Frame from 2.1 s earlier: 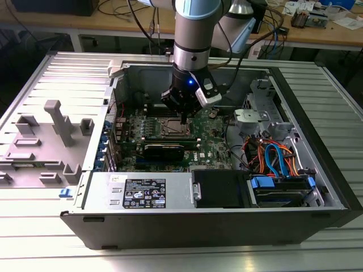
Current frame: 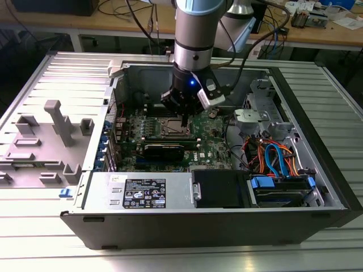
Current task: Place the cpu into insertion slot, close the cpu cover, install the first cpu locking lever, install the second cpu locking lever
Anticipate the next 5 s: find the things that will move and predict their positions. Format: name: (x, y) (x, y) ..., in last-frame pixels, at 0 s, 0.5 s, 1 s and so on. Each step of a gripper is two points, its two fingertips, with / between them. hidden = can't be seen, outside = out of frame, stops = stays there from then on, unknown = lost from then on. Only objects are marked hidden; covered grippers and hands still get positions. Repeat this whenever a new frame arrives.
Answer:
gripper: (184, 124)/(184, 124) (184, 127)/(184, 127) (183, 129)/(183, 129) (176, 130)/(176, 130) (175, 130)/(175, 130) (175, 130)/(175, 130) (175, 130)/(175, 130) (174, 132)/(174, 132) (169, 133)/(169, 133) (168, 134)/(168, 134) (166, 135)/(165, 135)

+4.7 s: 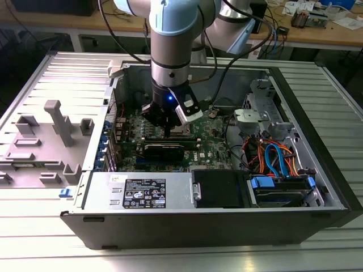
gripper: (167, 134)/(167, 134) (165, 135)/(165, 135) (163, 136)/(163, 136) (162, 136)/(161, 136) stops

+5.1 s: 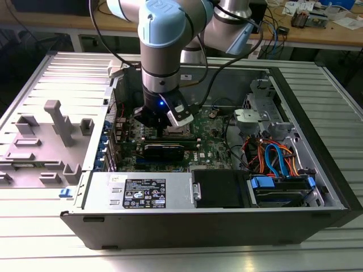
gripper: (160, 134)/(160, 134) (160, 135)/(160, 135) (160, 134)/(160, 135) (160, 134)/(159, 134) (160, 129)/(159, 129) (160, 127)/(160, 127) (162, 125)/(162, 125) (166, 123)/(165, 123) (168, 121)/(168, 121) (171, 121)/(171, 121) (172, 123)/(172, 123)

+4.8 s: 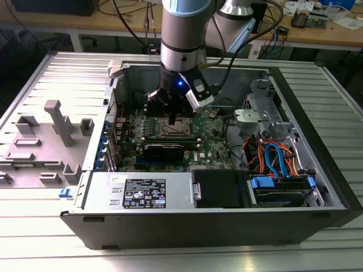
gripper: (172, 122)/(171, 122) (172, 123)/(172, 123) (173, 125)/(172, 125) (172, 126)/(171, 126) (170, 127)/(169, 127) (167, 131)/(167, 131) (165, 134)/(164, 134) (162, 136)/(162, 136) stops

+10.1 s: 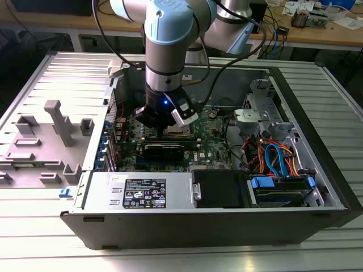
gripper: (160, 134)/(159, 134) (160, 134)/(159, 134) (160, 134)/(159, 134) (160, 133)/(159, 133) (160, 129)/(159, 129) (160, 126)/(160, 126) (163, 124)/(163, 124) (167, 123)/(166, 123) stops

